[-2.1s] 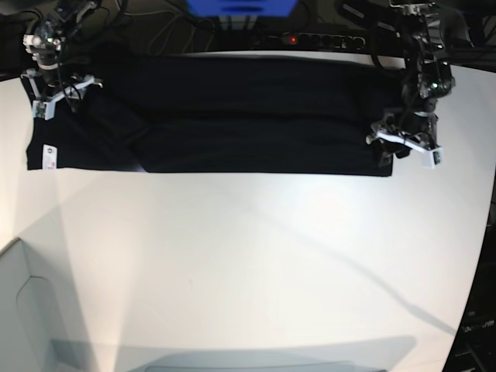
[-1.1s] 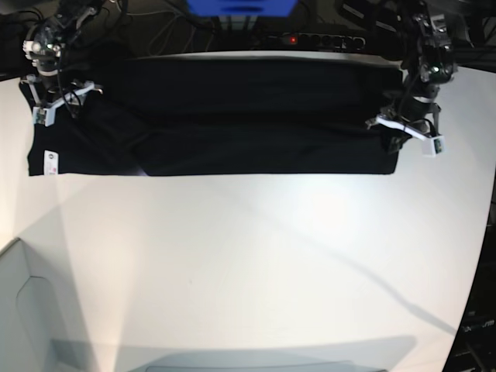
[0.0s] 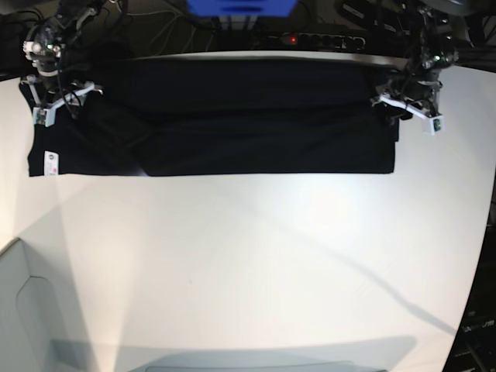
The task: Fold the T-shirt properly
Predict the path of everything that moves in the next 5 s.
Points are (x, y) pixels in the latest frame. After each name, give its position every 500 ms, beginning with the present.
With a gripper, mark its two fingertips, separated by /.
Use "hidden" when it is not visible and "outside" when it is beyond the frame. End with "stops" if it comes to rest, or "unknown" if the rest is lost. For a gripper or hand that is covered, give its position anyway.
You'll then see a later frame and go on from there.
black T-shirt with sun print: (214, 117) (214, 117) (214, 117) (211, 117) (189, 120) (164, 122) (156, 123) stops
robot's left gripper: (402, 121)/(385, 125) (401, 116)/(385, 121) (395, 118)/(378, 123) (379, 120)/(376, 120) (322, 137)/(320, 137) (212, 154)/(209, 152) (172, 144)/(169, 143) (163, 151)/(155, 146) (196, 158)/(183, 148) (154, 120)/(149, 113) (196, 160)/(188, 154)
robot's right gripper: (83, 114)/(63, 112) (83, 114)/(63, 111) (83, 114)/(63, 111) (83, 114)/(63, 112) (83, 117)/(64, 114) (84, 121)/(64, 119) (82, 124)/(62, 122) (81, 124)/(62, 122) (84, 126)/(64, 125) (87, 130)/(67, 129) (80, 140)/(60, 138)

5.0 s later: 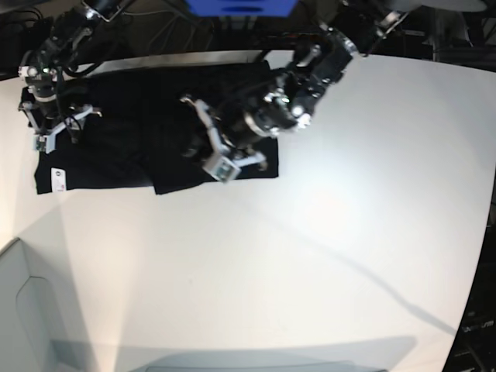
black T-shirt with sun print: (156, 126) (156, 126) (157, 126) (158, 127) (163, 127) (164, 126) (176, 128) (207, 133) (235, 127) stops
robot's left gripper: (196, 160)/(188, 154) (280, 157)/(273, 156) (281, 158)/(273, 157) (282, 158)/(275, 157) (294, 151)/(287, 150) (311, 148)/(304, 148) (306, 151)/(301, 151) (307, 154)/(301, 154) (307, 154)/(301, 154) (331, 141)/(325, 142) (402, 133)/(396, 135)
robot's right gripper: (80, 140)/(60, 138) (63, 158)/(37, 155) (54, 140)/(31, 136) (65, 140)/(42, 137) (61, 142)/(58, 141) (63, 140)/(60, 139) (79, 158)/(76, 158) (198, 151)/(194, 153) (280, 116)/(277, 119) (283, 122)/(280, 125) (284, 123)/(266, 143)

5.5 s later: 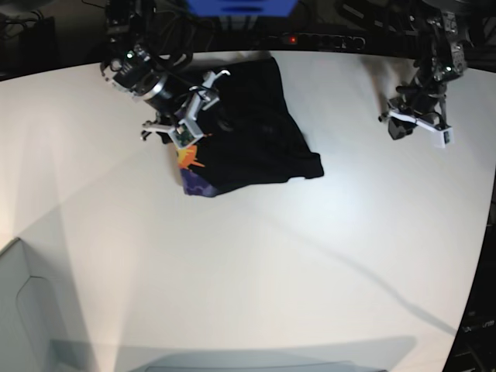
black T-shirt with sun print: (235, 127) (220, 131) (206, 134) (201, 135) (201, 135) (201, 133) (201, 133) (200, 133) (190, 134) (177, 136) (169, 137)
robot's left gripper: (401, 136)/(395, 138) (397, 136)/(391, 138) (387, 138)/(381, 140) (384, 137)/(378, 139) (384, 136)/(378, 138) (375, 146)/(368, 148) (344, 141)/(327, 145) (341, 146)/(324, 150) stops
robot's right gripper: (230, 127)/(210, 142) (187, 149)/(166, 159) (152, 159)/(130, 167) (190, 126)/(171, 136) (234, 97)/(219, 111) (169, 140)/(149, 150) (157, 135)/(131, 144) (161, 145)/(137, 154) (146, 153)/(139, 156) (128, 152)/(106, 157) (120, 132)/(97, 137)

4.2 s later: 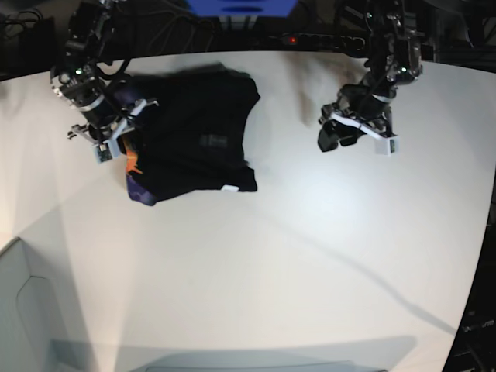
black T-shirt with sun print: (186, 134) (172, 137) (169, 137) (165, 137) (151, 135) (139, 134) (133, 133) (140, 135) (158, 139) (175, 143) (183, 146)
robot's left gripper: (343, 146)/(326, 150) (343, 145)/(325, 149) (344, 146)/(326, 150) (344, 146)/(326, 150) (348, 146)/(330, 150) (347, 147)/(329, 150) (294, 149)/(268, 150) (219, 147)/(193, 141) (207, 161)/(181, 155) (281, 181)/(256, 182) (255, 159)/(231, 159)
robot's right gripper: (141, 150)/(134, 153) (120, 155)/(96, 160) (121, 117)/(99, 122) (111, 119)/(92, 123) (89, 126)/(87, 126) (70, 140)/(69, 140) (49, 141)/(29, 138) (58, 145)/(38, 143) (77, 129)/(59, 128) (122, 124)/(102, 125) (139, 123)/(118, 126)

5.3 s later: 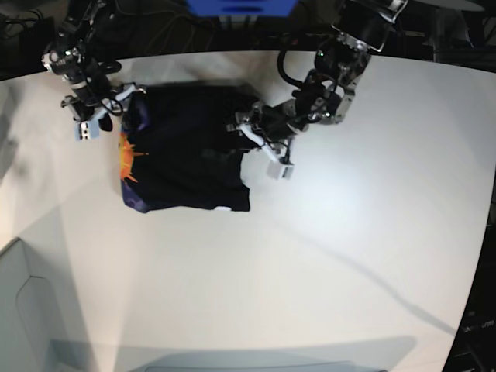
black T-shirt with sun print: (186, 148) (200, 165) (202, 191) (172, 167) (161, 160) stops
robot's left gripper: (236, 152)/(222, 151) (247, 173)/(243, 173) (242, 218)/(239, 216) (199, 200)/(198, 195) (164, 224)/(171, 193) (235, 276)/(214, 243) (273, 184)/(244, 168) (258, 173)/(229, 157) (243, 156)/(216, 143) (227, 152)/(202, 140) (210, 148)/(194, 140)
robot's right gripper: (133, 127)/(112, 130) (92, 144)/(71, 144) (90, 171)/(69, 170) (83, 212)/(62, 211) (83, 203)/(64, 201) (81, 192)/(62, 191) (97, 163)/(77, 164) (82, 154)/(61, 154) (112, 128)/(90, 131) stops

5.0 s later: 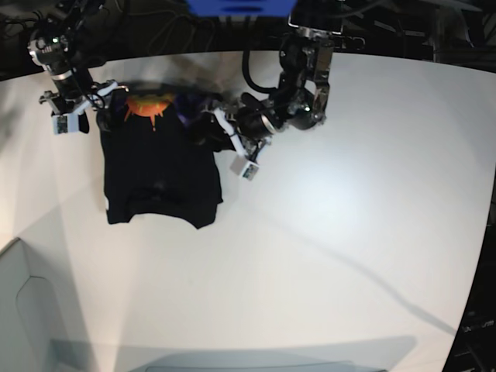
black T-shirt with sun print: (161, 157) (162, 157) (162, 157) (165, 155) (174, 151) (181, 143) (185, 140) (188, 141) (188, 142) (188, 142) (191, 135)
robot's left gripper: (210, 148)/(194, 140) (215, 151)/(196, 141) (205, 151)/(184, 139) (193, 143)/(191, 141) (204, 137)/(202, 135) (201, 122)/(200, 120) (212, 107)/(211, 105) (219, 119)/(214, 113) (257, 132)/(238, 111) (390, 171)/(365, 164) (403, 164)/(378, 159)
robot's right gripper: (113, 129)/(91, 131) (113, 130)/(91, 132) (112, 133)/(91, 135) (112, 135)/(91, 137) (122, 143)/(100, 147) (123, 147)/(101, 150) (123, 147)/(101, 150) (133, 147)/(111, 151) (143, 153)/(120, 159) (219, 128)/(198, 141) (234, 91)/(218, 107)

